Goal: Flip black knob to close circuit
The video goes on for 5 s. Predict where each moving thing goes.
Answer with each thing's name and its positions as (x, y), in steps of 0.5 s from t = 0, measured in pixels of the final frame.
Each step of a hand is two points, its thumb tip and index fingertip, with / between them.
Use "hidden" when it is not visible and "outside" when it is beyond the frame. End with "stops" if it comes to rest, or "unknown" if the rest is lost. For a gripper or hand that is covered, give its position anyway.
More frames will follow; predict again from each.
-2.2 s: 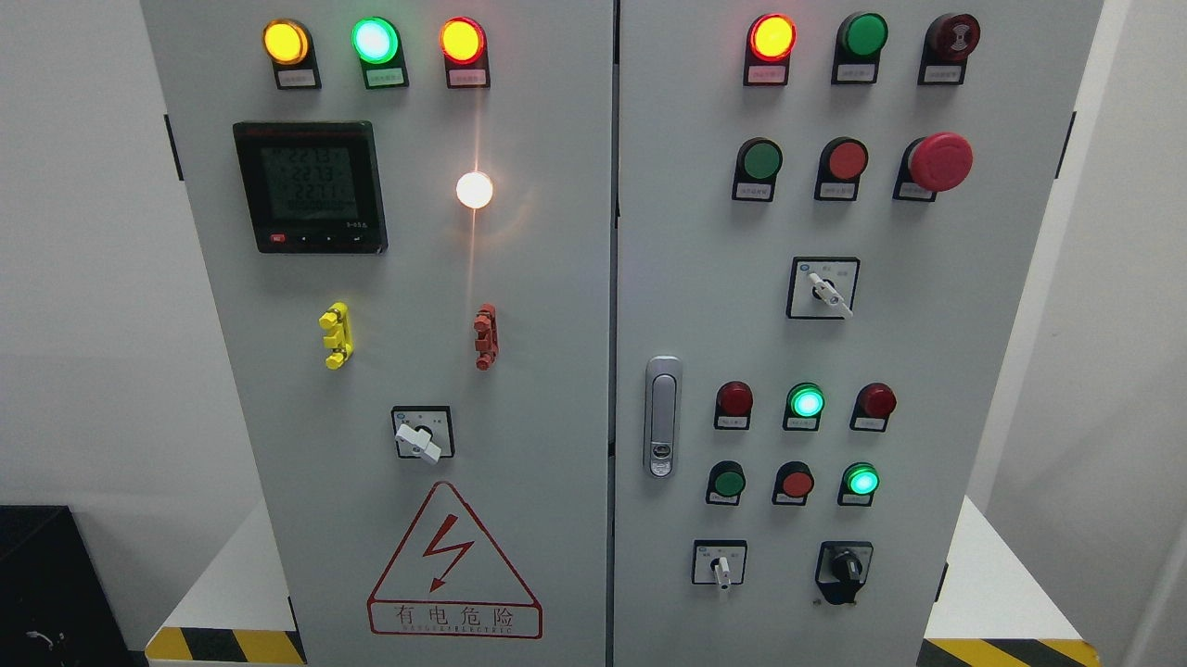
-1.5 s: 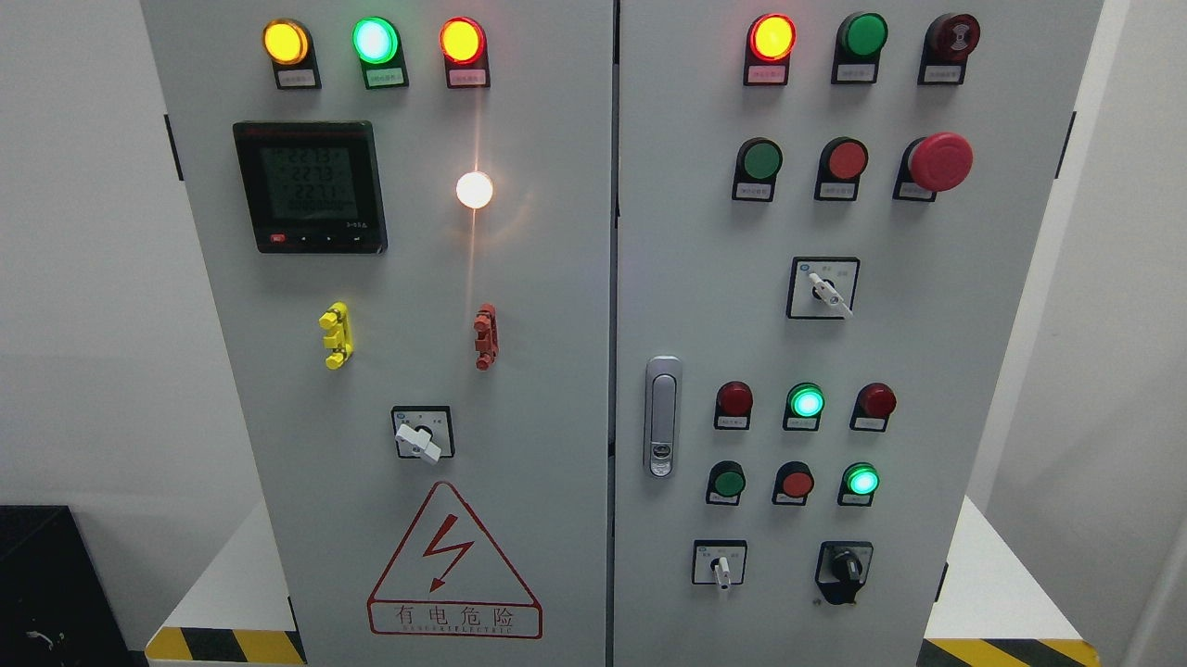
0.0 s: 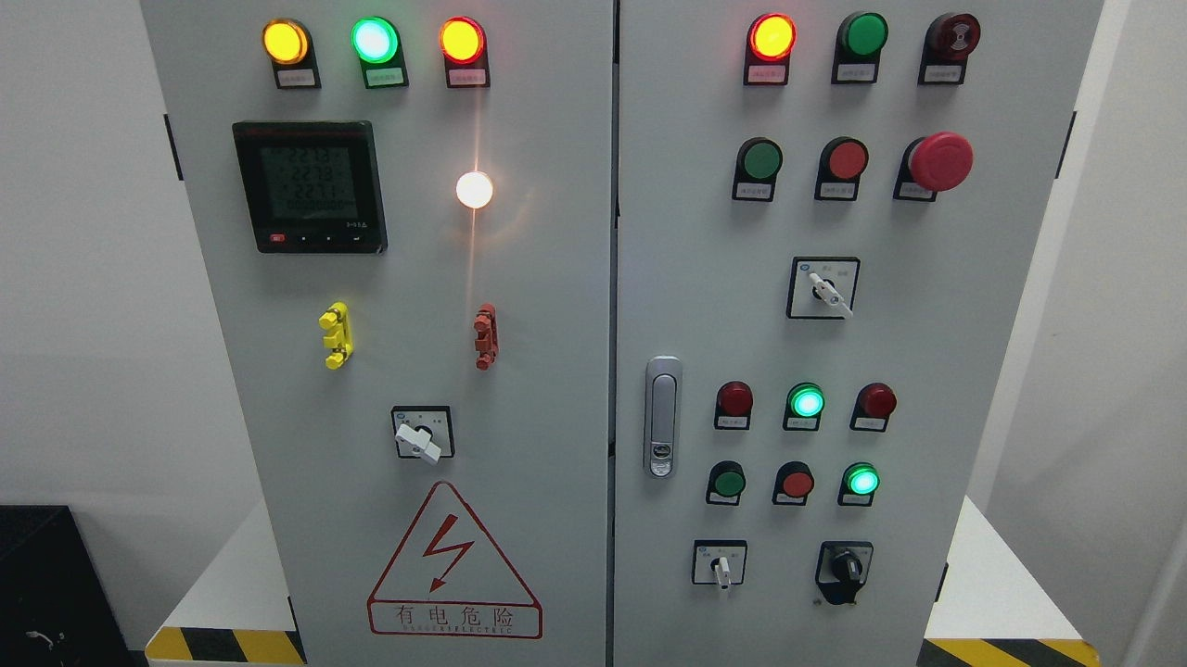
grey robot hand: outside outside outside outside outside outside outside (805, 663)/(874, 663) (807, 648)/(876, 658) (812, 623)/(879, 650) (816, 598)/(883, 641)

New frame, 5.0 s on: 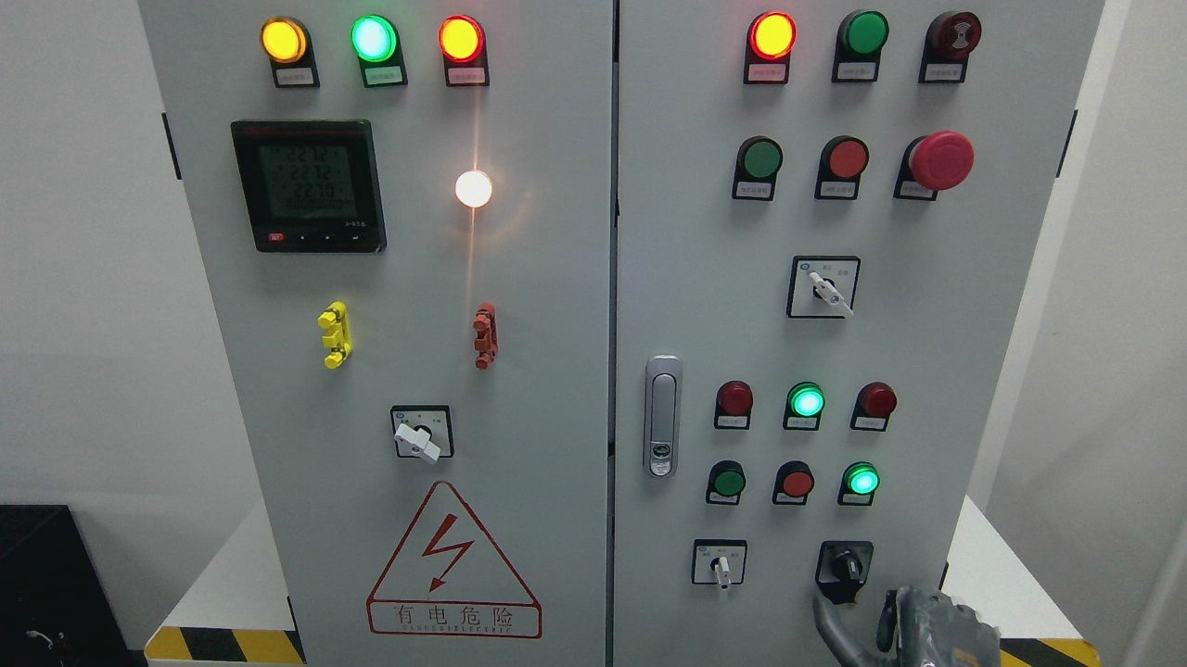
grey robot hand: (816, 598)/(883, 641) (825, 594)/(889, 636) (831, 592)/(893, 634) (831, 593)/(894, 636) (832, 592)/(897, 635) (840, 593)/(905, 635) (851, 595)/(916, 637) (857, 595)/(920, 635) (859, 595)/(922, 634) (853, 591)/(915, 631) (841, 593)/(902, 634)

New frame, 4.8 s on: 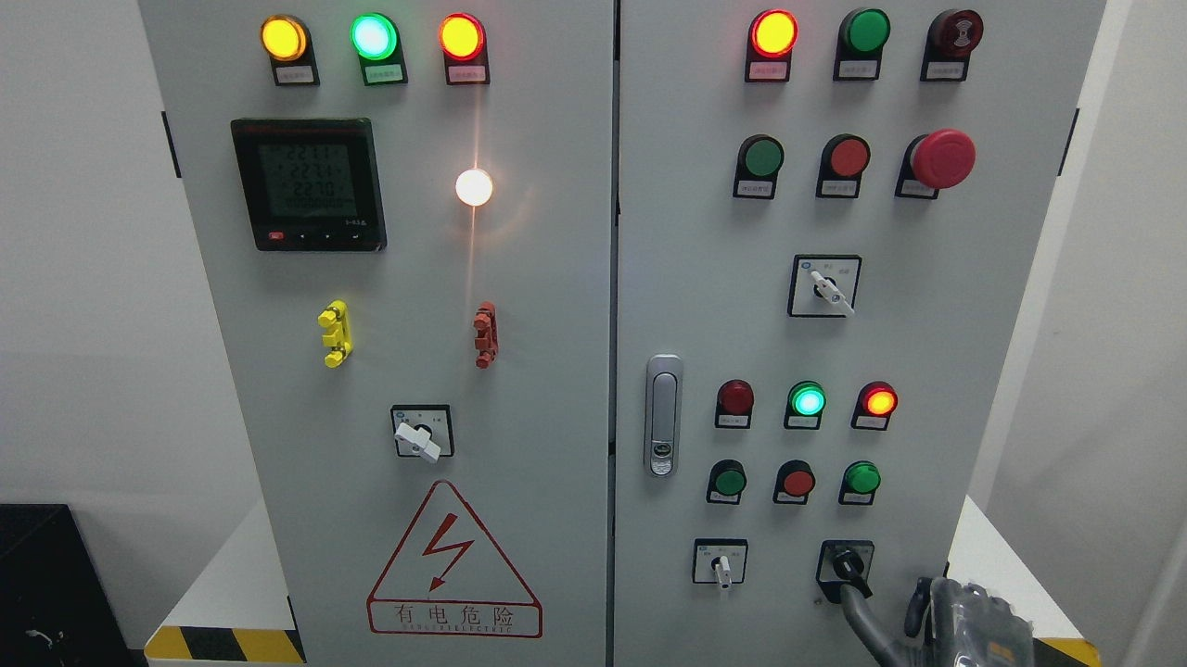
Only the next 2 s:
grey robot hand: (848, 589)/(911, 630) (831, 598)/(890, 641) (823, 628)/(878, 661) (824, 653)/(870, 665) (822, 665)/(864, 665)

